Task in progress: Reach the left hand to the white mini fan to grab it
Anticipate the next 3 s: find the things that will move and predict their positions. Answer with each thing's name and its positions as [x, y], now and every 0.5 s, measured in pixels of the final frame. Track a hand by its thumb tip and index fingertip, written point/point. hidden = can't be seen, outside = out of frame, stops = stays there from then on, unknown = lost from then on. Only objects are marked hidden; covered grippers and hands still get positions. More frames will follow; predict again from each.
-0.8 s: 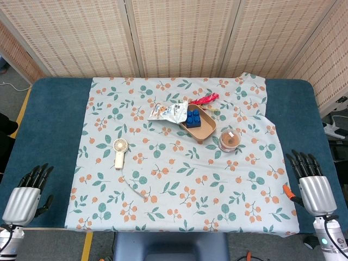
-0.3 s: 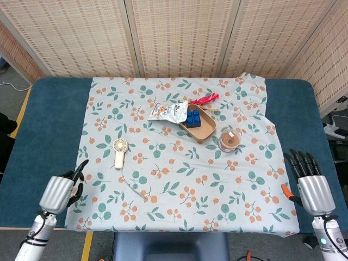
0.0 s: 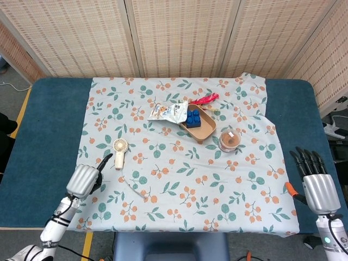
left robot hand: [101, 174]/[112, 154] [111, 171]/[122, 153] [111, 171]/[122, 154] [109, 170]/[120, 153] [108, 171]/[119, 153] [108, 172]/[119, 153] [97, 169]/[108, 147]

